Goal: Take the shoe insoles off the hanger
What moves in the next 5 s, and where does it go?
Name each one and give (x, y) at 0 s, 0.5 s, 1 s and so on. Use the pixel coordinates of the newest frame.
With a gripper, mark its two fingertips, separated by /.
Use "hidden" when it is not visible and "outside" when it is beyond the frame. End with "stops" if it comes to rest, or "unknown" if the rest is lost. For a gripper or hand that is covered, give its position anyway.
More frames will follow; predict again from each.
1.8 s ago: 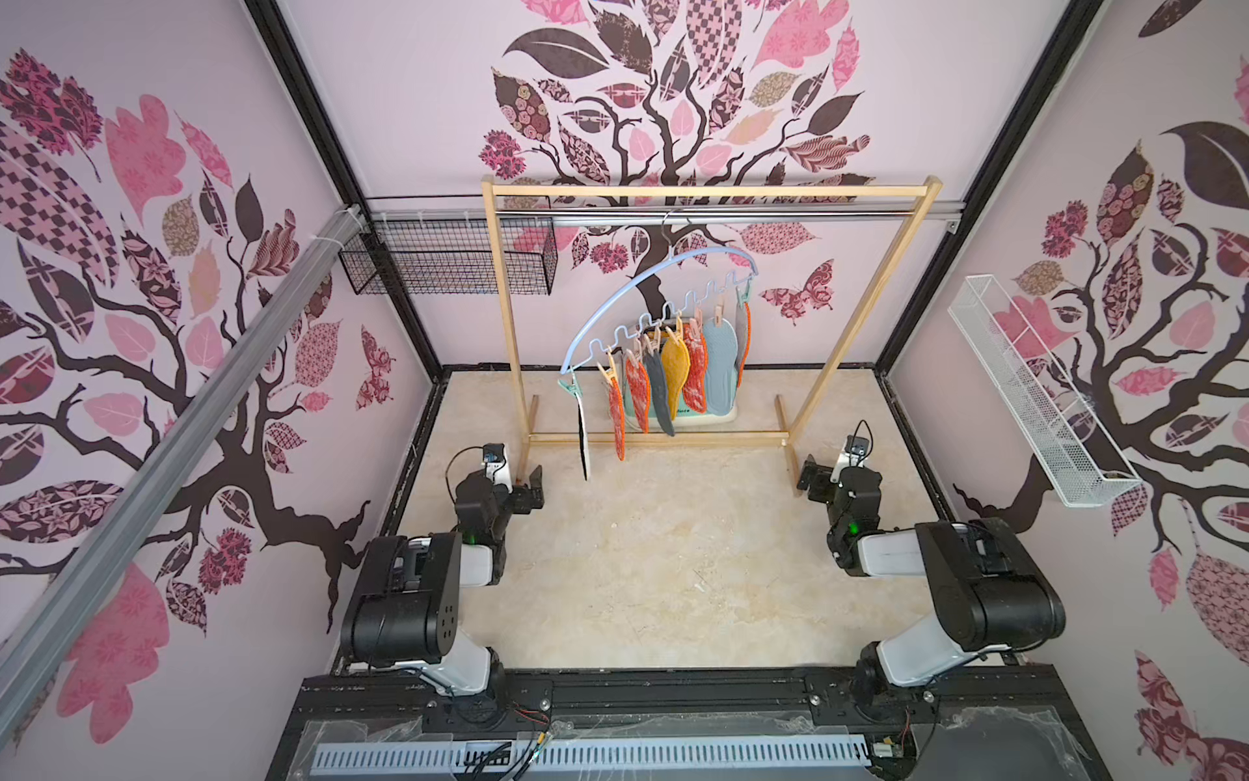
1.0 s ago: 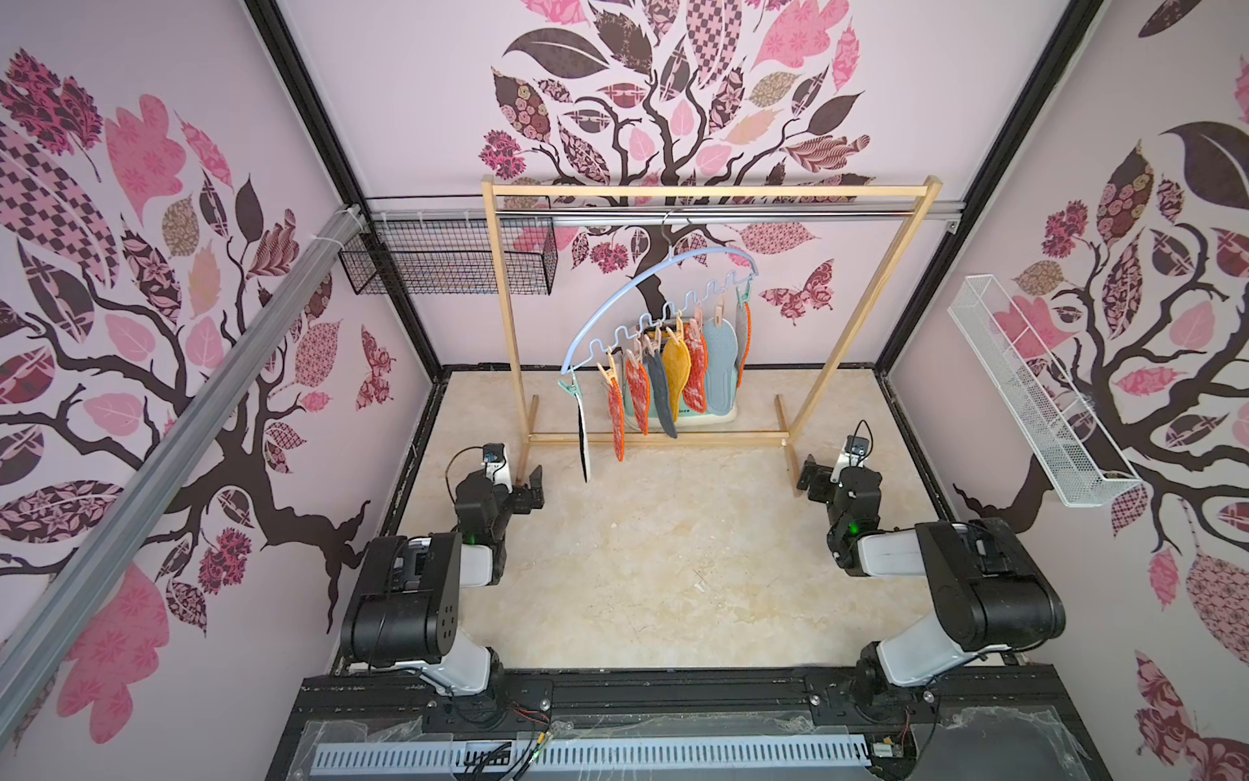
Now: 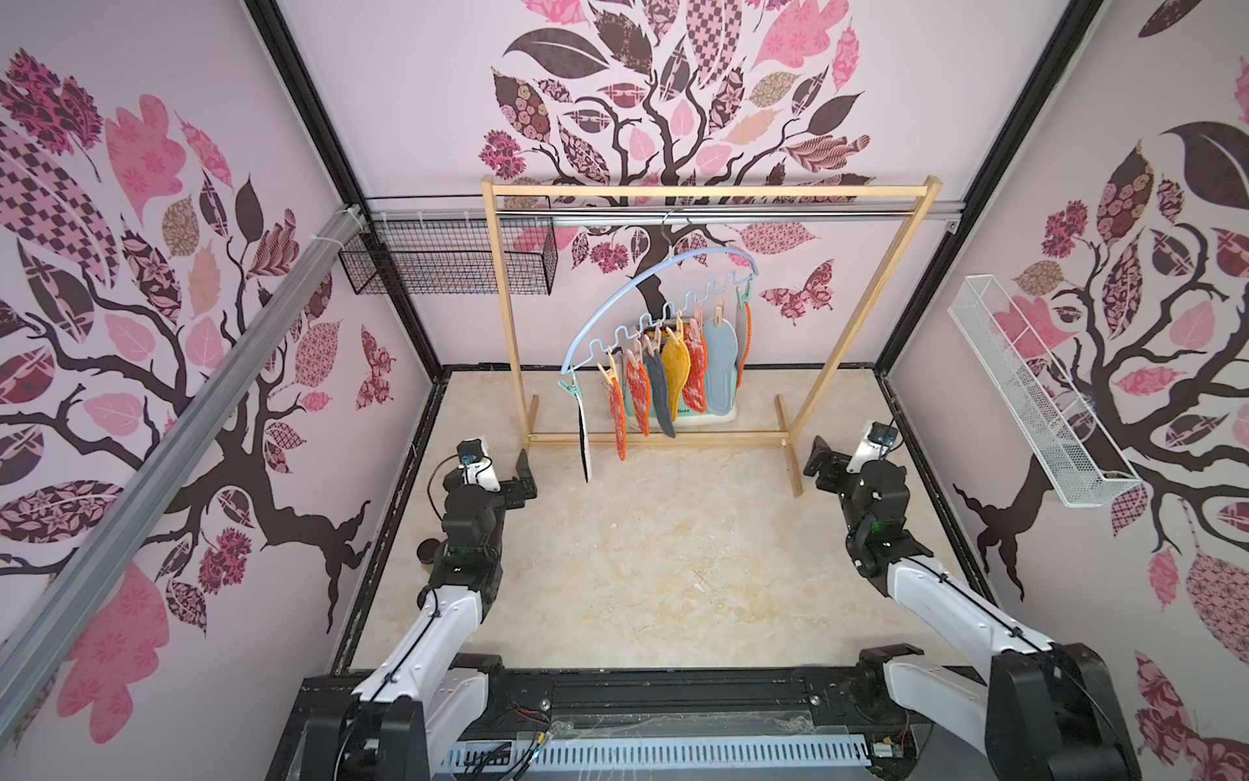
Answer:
black insole: (582, 437) (582, 439) (583, 439) (582, 438) (589, 445) (591, 449) (586, 441) (582, 441) (618, 463) (637, 466) (632, 452)
red patterned insole: (619, 414) (612, 411) (612, 408) (614, 413) (618, 414) (620, 423) (615, 415) (613, 411) (644, 415) (660, 413) (653, 407)
robot's left gripper: (477, 459)/(526, 453) (481, 483)/(522, 465) (500, 398)/(542, 395) (553, 336)/(587, 338) (597, 341)/(622, 346) (658, 367)/(678, 377) (588, 338)/(627, 352) (567, 327)/(611, 333) (628, 340)/(655, 348) (688, 356)/(709, 364) (695, 358)/(715, 364)
robot's right gripper: (816, 439)/(862, 451) (803, 429)/(846, 436) (795, 448)/(828, 450) (784, 494)/(812, 498) (782, 494)/(810, 498) (782, 493)/(810, 497) (781, 494)/(808, 498) (780, 495)/(807, 498) (779, 494)/(806, 497) (779, 494)/(806, 497) (775, 492)/(797, 491)

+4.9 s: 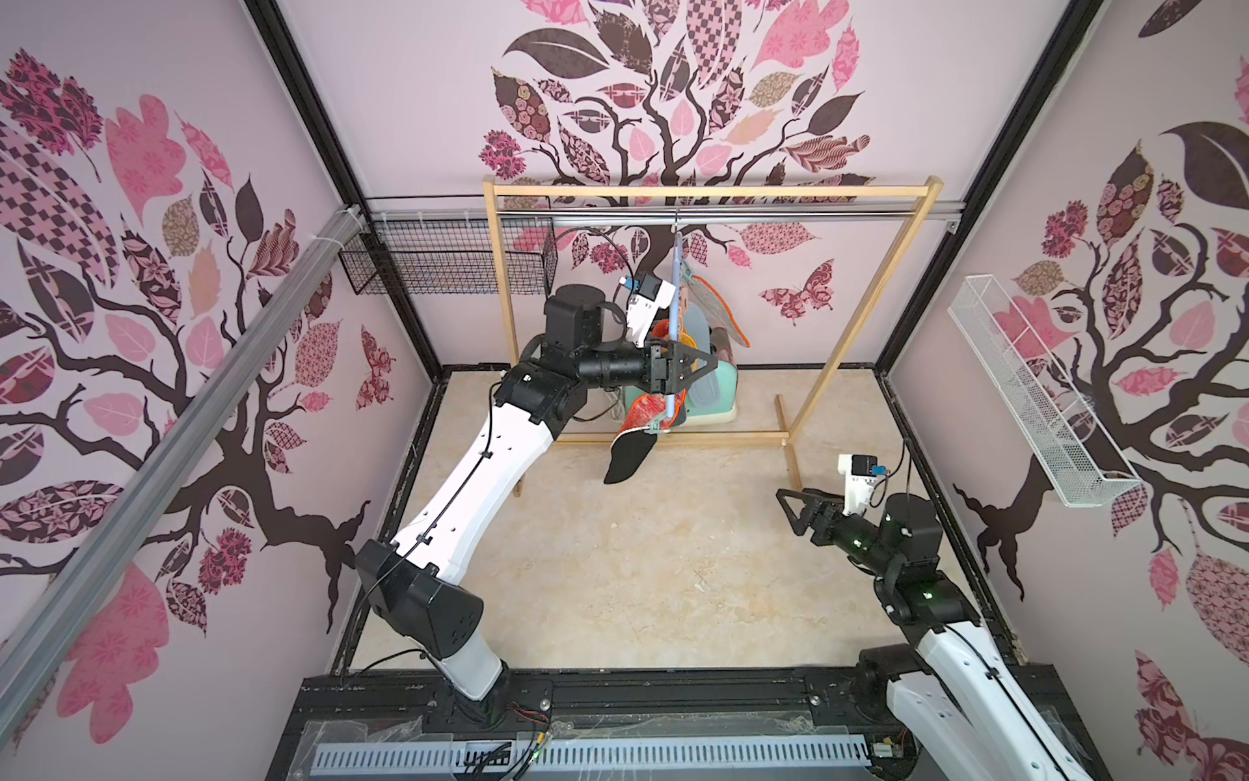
black insole: (630, 451) (639, 460) (629, 464) (599, 456) (584, 438) (582, 435) (582, 446) (591, 459) (611, 481) (644, 499) (662, 510)
red patterned insole: (652, 406) (662, 409) (650, 424) (625, 424) (613, 413) (614, 410) (618, 413) (626, 411) (647, 406) (664, 405) (677, 414)
robot's left gripper: (696, 356)/(716, 363) (664, 370)/(696, 385) (619, 389)/(663, 407) (571, 410)/(619, 422) (534, 464)/(581, 471) (508, 508)/(556, 512) (505, 509)/(552, 513) (505, 510)/(552, 513) (552, 513)/(588, 529) (601, 472)/(630, 497) (633, 437)/(654, 460)
robot's right gripper: (777, 492)/(800, 493) (763, 494)/(783, 490) (764, 493)/(785, 489) (764, 494)/(785, 490) (714, 518)/(731, 505) (609, 488)/(633, 466) (570, 459)/(593, 441) (580, 454)/(580, 453) (622, 485)/(622, 484) (669, 501)/(669, 500) (668, 515)/(668, 514)

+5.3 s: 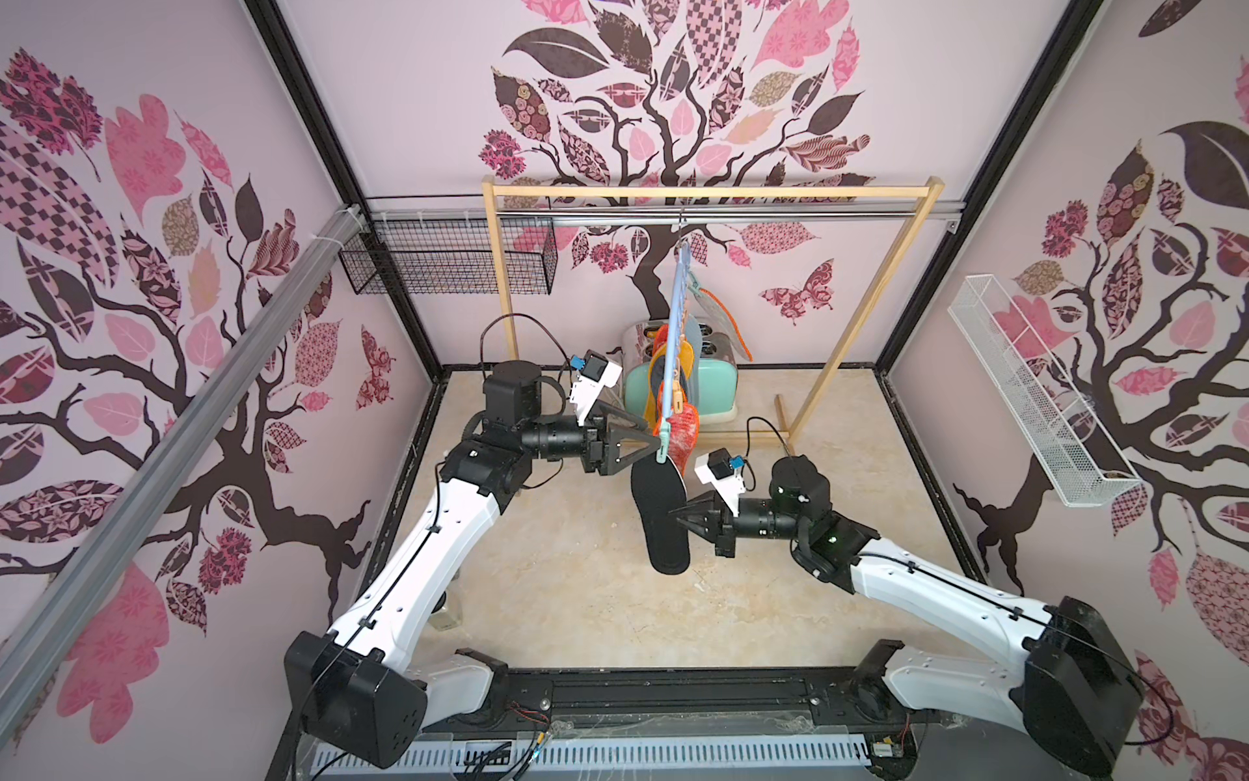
black insole: (662, 514) (662, 514) (662, 514) (664, 517) (665, 532) (605, 561) (544, 525) (535, 529) stops
red patterned insole: (681, 426) (671, 408) (677, 422) (672, 418) (657, 428) (653, 440) (648, 432) (663, 441) (640, 433) (667, 437) (662, 439)
robot's left gripper: (649, 426)/(661, 445) (674, 426)/(680, 438) (672, 435)/(678, 449) (670, 432)/(672, 436) (658, 420)/(660, 423) (654, 419)/(656, 422) stops
robot's right gripper: (668, 515)/(669, 514) (669, 516)/(669, 515) (669, 516)/(670, 515) (670, 515)/(670, 514) (675, 530)/(675, 529) (607, 557)/(608, 557) (549, 520)/(549, 520) (538, 524)/(538, 525) (536, 528)/(539, 529) (531, 527)/(542, 532) (543, 532)/(559, 537)

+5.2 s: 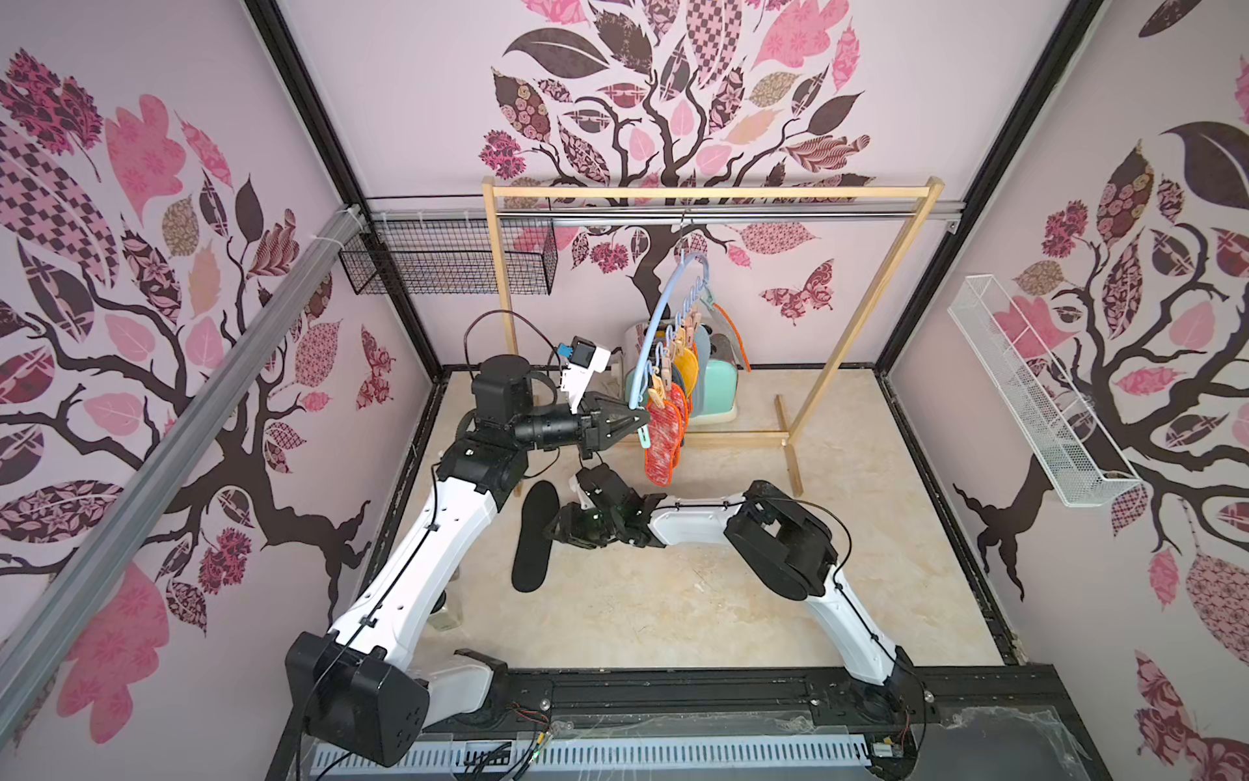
red patterned insole: (660, 439) (656, 438) (649, 436) (650, 436) (655, 438) (654, 438) (649, 435) (654, 434) (632, 423) (618, 415) (624, 415)
robot's left gripper: (647, 414)/(649, 417) (646, 415)/(649, 418) (646, 415)/(649, 418) (645, 416)/(648, 419) (644, 418)/(647, 421) (643, 420)/(645, 423) (633, 415)/(646, 431) (614, 437)/(641, 463) (553, 498)/(589, 519) (531, 515)/(570, 531) (532, 515)/(570, 530)
robot's right gripper: (543, 533)/(557, 537) (534, 537)/(543, 540) (559, 550)/(572, 552) (619, 575)/(630, 571) (684, 558)/(695, 544) (743, 564)/(759, 548) (746, 560)/(766, 546) (747, 558)/(768, 545) (748, 558)/(768, 545) (744, 559)/(765, 545) (685, 522)/(707, 503)

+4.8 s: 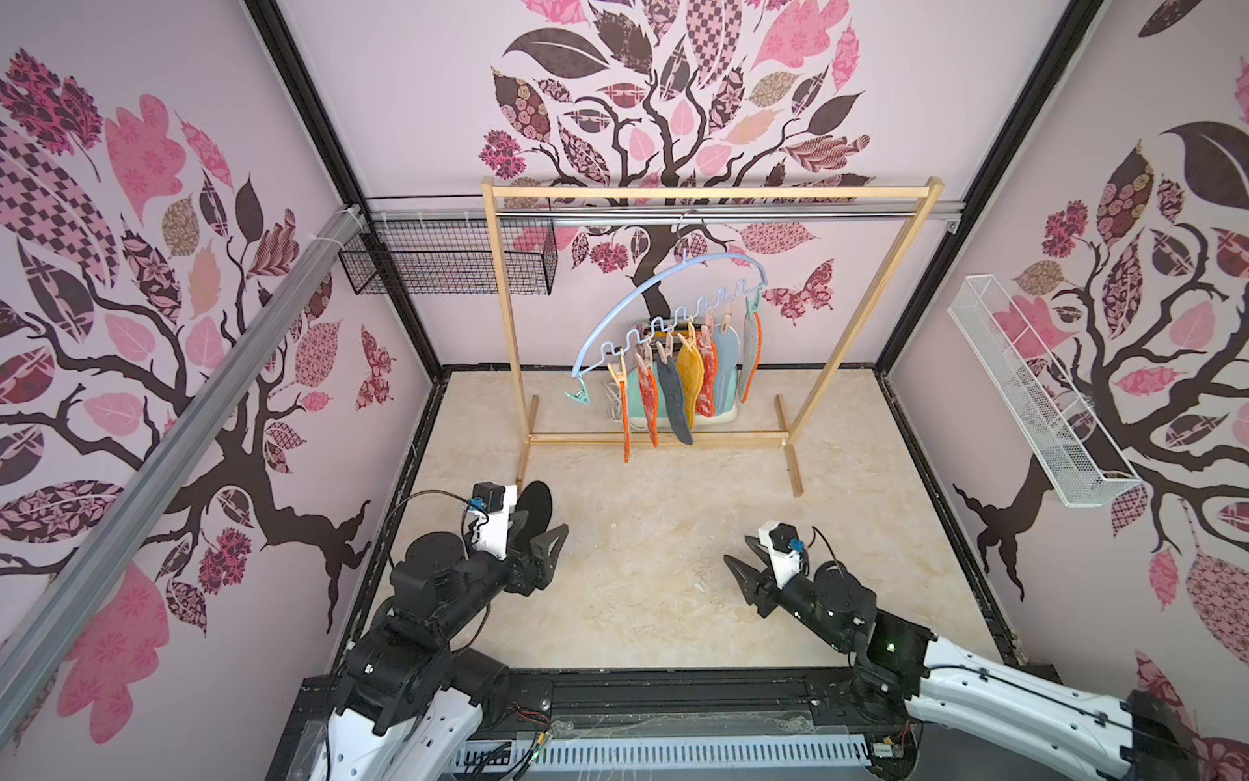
red patterned insole: (624, 418) (624, 412) (624, 422) (619, 417) (614, 414) (615, 415) (628, 430) (656, 457) (669, 465) stops
light blue clip hanger: (669, 314) (665, 314) (667, 314) (665, 312) (664, 312) (665, 314) (662, 324) (680, 331) (693, 328) stops
robot's left gripper: (532, 515)/(570, 530) (532, 516)/(570, 530) (534, 517)/(571, 532) (538, 519)/(575, 535) (538, 520)/(576, 536) (539, 520)/(576, 536) (538, 520)/(575, 535) (548, 518)/(583, 534) (593, 439)/(626, 456) (623, 388)/(645, 403) (670, 382)/(679, 401)
robot's right gripper: (723, 557)/(743, 540) (637, 462)/(662, 446) (615, 420)/(639, 409) (606, 428)/(623, 420) (607, 418)/(618, 413) (620, 425)/(620, 425) (632, 439)/(633, 439) (662, 467)/(663, 467) (676, 475)/(676, 474) stops

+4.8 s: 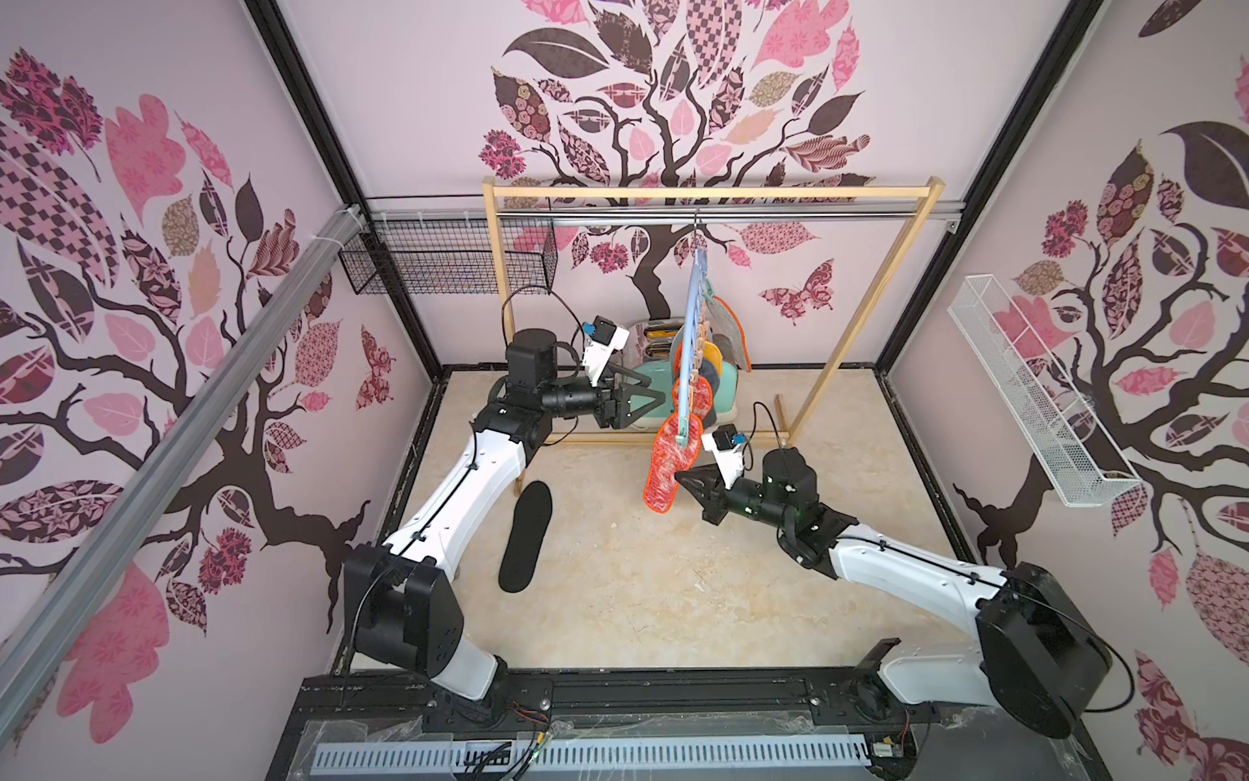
red patterned insole: (669, 465) (669, 465) (669, 465) (671, 464) (676, 480) (669, 515) (605, 557) (577, 549) (563, 545) stops
robot's left gripper: (653, 382)/(666, 398) (685, 388)/(692, 408) (701, 385)/(705, 401) (703, 389)/(705, 396) (700, 387)/(702, 393) stops
robot's right gripper: (676, 474)/(677, 474) (677, 474)/(677, 474) (677, 474)/(677, 474) (677, 474)/(677, 474) (683, 488)/(683, 488) (675, 540)/(675, 539) (602, 560)/(602, 560) (567, 544)/(568, 544) (568, 543)/(569, 543) (564, 543)/(576, 549) (595, 550)/(608, 555)

